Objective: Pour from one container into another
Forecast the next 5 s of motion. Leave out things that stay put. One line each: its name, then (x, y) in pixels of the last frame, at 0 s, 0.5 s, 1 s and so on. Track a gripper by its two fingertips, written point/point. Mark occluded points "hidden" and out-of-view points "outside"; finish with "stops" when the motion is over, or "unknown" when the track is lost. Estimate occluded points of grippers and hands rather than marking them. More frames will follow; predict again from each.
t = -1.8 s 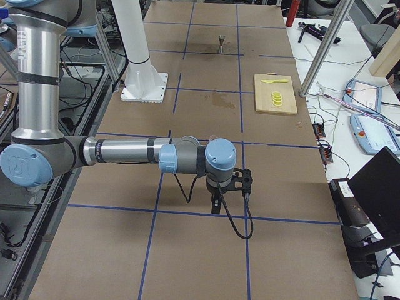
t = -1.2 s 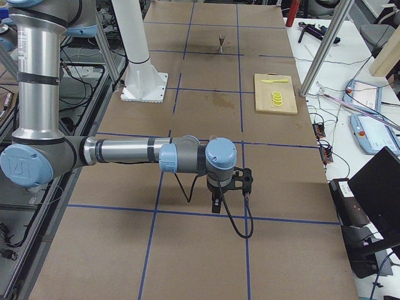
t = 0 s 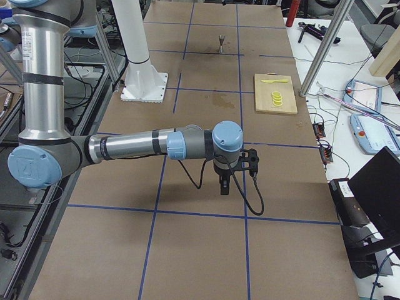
robot's left gripper: (226, 2)/(225, 7) (219, 13)/(218, 17) (215, 22)/(215, 27) (211, 32)/(212, 38) (213, 41)/(215, 49) (215, 42)/(217, 50) (217, 41)/(219, 48) (220, 44)/(220, 51) stops
robot's right gripper: (224, 169)/(224, 191) (224, 165)/(225, 186) (226, 155)/(227, 176) (225, 133)/(223, 152) (221, 118)/(218, 135) (217, 109)/(214, 126) (216, 108)/(213, 124) (216, 108)/(213, 124) (215, 108)/(212, 125) (212, 110)/(210, 126) (207, 117)/(207, 133)

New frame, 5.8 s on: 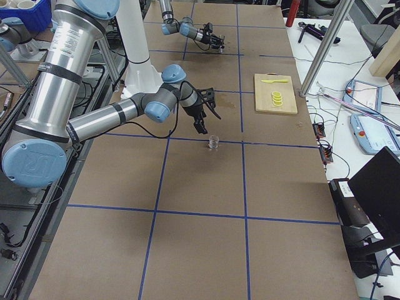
steel jigger: (221, 44) (224, 40) (226, 36) (227, 36) (227, 38) (228, 41) (228, 42) stops
robot's left gripper: (223, 45)/(223, 50) (224, 45)/(224, 47) (228, 39)/(228, 41) (229, 38)/(229, 39) (229, 39)/(229, 40) (230, 42)/(230, 43) (231, 47)/(230, 49) stops
robot's right gripper: (205, 118)/(206, 133) (204, 118)/(205, 133) (204, 118)/(206, 132) (203, 123)/(205, 137) (206, 128)/(207, 142) (208, 132)/(209, 145) (212, 132)/(213, 145) (213, 136)/(214, 148) (213, 137)/(215, 148) stops

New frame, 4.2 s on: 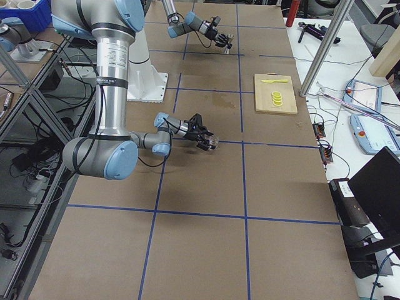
small clear glass cup: (214, 142) (214, 142) (214, 142) (214, 142) (214, 142) (214, 142) (217, 130) (220, 114) (221, 101) (222, 91) (222, 81)
steel jigger: (229, 44) (229, 44) (229, 44) (229, 44) (229, 44) (229, 44) (226, 49) (223, 55) (220, 61) (217, 66) (214, 71)
robot's left gripper: (231, 48)/(230, 50) (231, 48)/(230, 50) (231, 48)/(230, 50) (231, 48)/(230, 50) (231, 48)/(230, 50) (231, 48)/(230, 50) (231, 49)/(230, 50) (227, 58)/(226, 59) (221, 67)/(219, 69) (216, 73)/(214, 74) (215, 79)/(213, 80)
robot's right gripper: (213, 136)/(215, 148) (216, 137)/(217, 149) (216, 136)/(218, 148) (216, 137)/(218, 149) (217, 139)/(218, 149) (218, 141)/(219, 147) (221, 130)/(222, 137) (223, 112)/(226, 119) (224, 97)/(227, 102) (223, 86)/(228, 89) (222, 81)/(227, 84)

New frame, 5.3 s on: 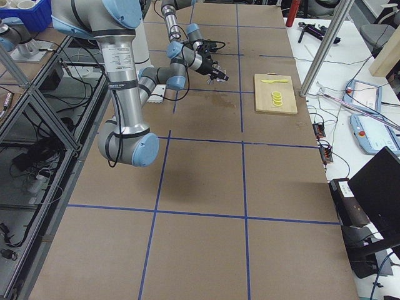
small clear glass cup: (222, 76) (224, 74) (225, 72) (225, 71) (225, 70) (223, 69) (221, 68) (222, 66) stops
robot's right gripper: (223, 77)/(228, 79) (224, 76)/(230, 77) (226, 75)/(232, 75) (227, 76)/(233, 74) (226, 75)/(232, 73) (223, 73)/(228, 70) (222, 72)/(228, 69) (223, 71)/(229, 66) stops

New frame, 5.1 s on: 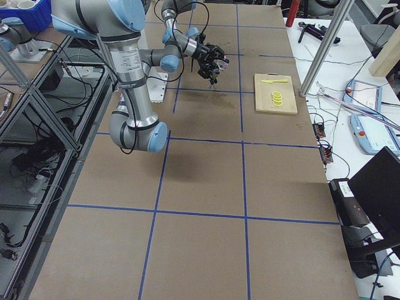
small clear glass cup: (221, 64) (220, 61) (220, 59) (219, 60) (221, 73) (225, 92) (229, 110) (227, 119) (226, 129) (225, 135) (225, 140)
steel jigger: (213, 78) (214, 78) (214, 77) (217, 74) (223, 66) (230, 56) (235, 46) (235, 38) (234, 29) (230, 30) (223, 36)
robot's left gripper: (215, 85)/(212, 86) (215, 84)/(213, 85) (216, 83)/(213, 84) (219, 80)/(217, 81) (228, 73)/(226, 74) (235, 64)/(233, 65) (237, 49)/(236, 50) (235, 36)/(234, 38) (236, 29)/(236, 31) (233, 31)/(233, 32) (225, 38)/(225, 39)
robot's right gripper: (224, 69)/(229, 63) (222, 67)/(227, 62) (221, 65)/(226, 63) (222, 62)/(226, 64) (224, 72)/(227, 75) (231, 97)/(234, 102) (233, 113)/(237, 118) (230, 126)/(232, 132) (230, 130)/(231, 138) (230, 136)/(231, 144) (230, 140)/(230, 148)

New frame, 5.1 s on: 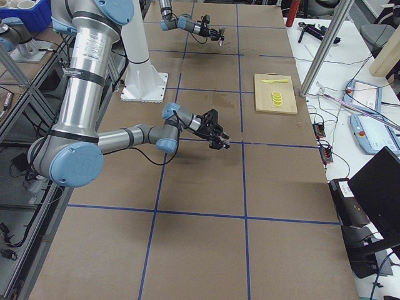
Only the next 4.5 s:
small clear glass cup: (224, 141) (222, 140) (220, 139) (218, 138) (216, 137) (215, 138) (214, 139) (212, 142) (208, 142) (205, 140)
steel jigger: (221, 37) (216, 43) stops
robot's left gripper: (224, 39)/(224, 41) (218, 46)/(218, 47) (217, 47)/(217, 48) (217, 47)/(217, 48) (217, 45)/(217, 49) (215, 44)/(214, 51) (212, 42)/(210, 48) (205, 41)/(203, 47) (200, 36)/(197, 41) (199, 32)/(195, 37)
robot's right gripper: (229, 140)/(229, 148) (226, 139)/(226, 146) (224, 138)/(224, 145) (222, 137)/(222, 144) (221, 136)/(221, 143) (219, 136)/(220, 143) (219, 138)/(219, 144) (216, 142)/(216, 149) (213, 143)/(213, 150) (209, 139)/(209, 146)

